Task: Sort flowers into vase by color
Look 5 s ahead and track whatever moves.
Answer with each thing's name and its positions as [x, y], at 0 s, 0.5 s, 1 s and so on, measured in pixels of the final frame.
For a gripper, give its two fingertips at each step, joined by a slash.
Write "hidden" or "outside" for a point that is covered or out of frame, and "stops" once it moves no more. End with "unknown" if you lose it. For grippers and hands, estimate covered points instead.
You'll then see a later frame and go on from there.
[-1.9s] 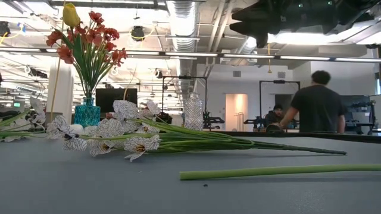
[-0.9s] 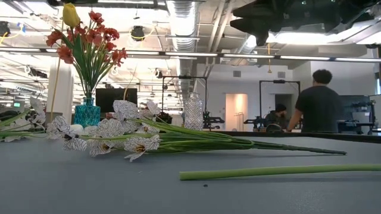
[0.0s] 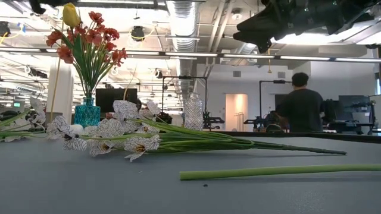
yellow tulip: hidden [67, 11] [62, 9] [60, 18] [68, 39] [72, 51] [71, 46] [75, 53] [79, 52] [79, 57] [78, 62]
yellow tulip: [79, 55] [79, 55] [79, 55] [79, 55] [79, 55] [81, 55] [82, 55] [83, 55] [85, 56] [88, 57] [90, 58]
robot's left gripper: outside [76, 18]/[76, 18] outside [53, 27]/[53, 27] [72, 53]/[72, 53] [85, 63]/[85, 63] [79, 57]/[79, 57] [87, 62]/[87, 62] [89, 65]/[89, 65] [92, 70]/[92, 70] [93, 82]/[93, 82]
robot's right gripper: [236, 28]/[233, 37] [237, 27]/[233, 37] [238, 27]/[233, 37] [222, 52]/[220, 60] [222, 43]/[218, 53] stops

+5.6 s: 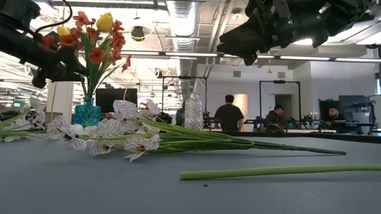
yellow tulip: [77, 68] [73, 64] [73, 61] [70, 69] stops
yellow tulip: [94, 59] [98, 61] [101, 63] stops
robot's left gripper: [85, 79]/[90, 74] [85, 83]/[92, 74] [78, 73]/[85, 65] [59, 82]/[68, 73] [61, 64]/[62, 51] outside outside outside outside outside outside
robot's right gripper: [219, 40]/[216, 49] [218, 37]/[216, 48] [217, 36]/[214, 46] [217, 37]/[214, 45] [219, 43]/[216, 51] [213, 36]/[212, 45] [229, 45]/[225, 56] [239, 41]/[234, 54] [239, 83]/[232, 95] [250, 123]/[243, 128] [259, 143]/[252, 143]

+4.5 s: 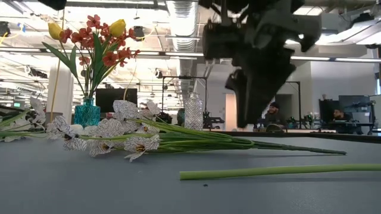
white veined flower bunch: [164, 137] [164, 137] [174, 136] [169, 59] [187, 19] [193, 34] [193, 38] [190, 50] [188, 64] stops
robot's left gripper: outside outside [127, 49]/[118, 43] [104, 41]/[94, 32] [97, 40]/[84, 30] [97, 43]/[84, 32] [96, 43]/[83, 33] [95, 42]/[81, 31] [95, 42]/[81, 31] [94, 45]/[80, 34] [94, 51]/[80, 41]
robot's right gripper: [250, 123]/[243, 128] [259, 143]/[252, 143] [257, 160]/[255, 159] [181, 56]/[181, 57] [189, 47]/[189, 48] [189, 50]/[190, 51] [190, 58]/[190, 58] [187, 70]/[190, 71] [187, 84]/[193, 87] [196, 83]/[203, 87] [200, 83]/[203, 89]

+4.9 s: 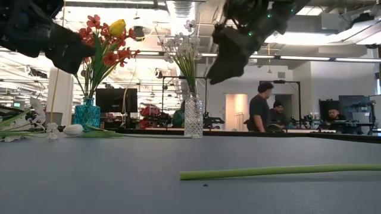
white tulip: [113, 133] [113, 133] [113, 133] [113, 133] [113, 133] [115, 133] [122, 134] [150, 108] [169, 65] [155, 43] [140, 21]
robot's left gripper: [94, 50]/[80, 40] [96, 63]/[86, 55] [94, 69]/[84, 61] [93, 80]/[85, 73] [95, 66]/[86, 56] [97, 62]/[88, 51] [89, 59]/[77, 46] [85, 49]/[71, 34] [97, 27]/[85, 12] [123, 30]/[117, 19] [139, 27]/[134, 15]
robot's right gripper: [207, 79]/[210, 85] [151, 85]/[158, 92] [107, 113]/[119, 116] [111, 121]/[122, 121] [117, 135]/[128, 134] [123, 144]/[126, 143] [133, 142]/[133, 142] [153, 131]/[153, 131] [172, 41]/[172, 41] outside outside

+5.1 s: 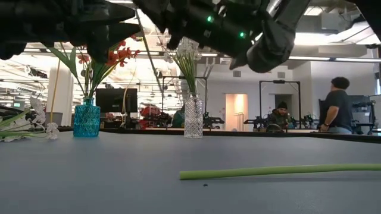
white tulip: [138, 17] [137, 16] [136, 15] [133, 18] [128, 26] [126, 32] [131, 31] [137, 30] [163, 34] [195, 40] [212, 46]
robot's left gripper: [139, 27]/[135, 15] [141, 31]/[138, 20] [141, 21]/[139, 15] [141, 17]/[141, 17] [132, 41]/[132, 41] [132, 46]/[132, 46] [132, 48]/[132, 48] [128, 45]/[127, 39] [112, 57]/[110, 50] stops
robot's right gripper: outside outside outside outside/[126, 1] [129, 14]/[130, 31] [115, 19]/[119, 34] [115, 30]/[117, 36] [125, 31]/[125, 32] [197, 35]/[197, 35] [210, 42]/[210, 43] [207, 48]/[207, 49]

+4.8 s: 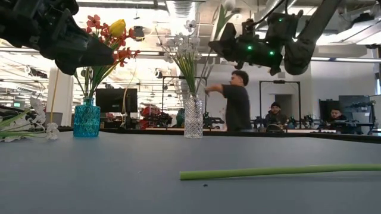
white tulip: [214, 43] [210, 50] [200, 63] [196, 67] [202, 71] [204, 72] stops
white flower bunch: [12, 125] [12, 125] [12, 125] [12, 125] [12, 125] [12, 125] [12, 125] [12, 125] [13, 126] [31, 121] [82, 70]
robot's left gripper: [113, 60]/[112, 52] [113, 60]/[112, 53] [113, 60]/[111, 52] [112, 62]/[110, 55] [112, 64]/[110, 58] [105, 78]/[102, 71] [19, 100]/[19, 96] outside outside outside [48, 98]/[48, 97]
robot's right gripper: [208, 45]/[208, 45] [206, 56]/[206, 56] [193, 63]/[193, 63] [191, 70]/[192, 71] [194, 75]/[197, 77] [202, 78]/[208, 83] [203, 68]/[206, 76] [201, 55]/[201, 64] [207, 59]/[205, 68] [203, 53]/[202, 63] [209, 40]/[204, 53]

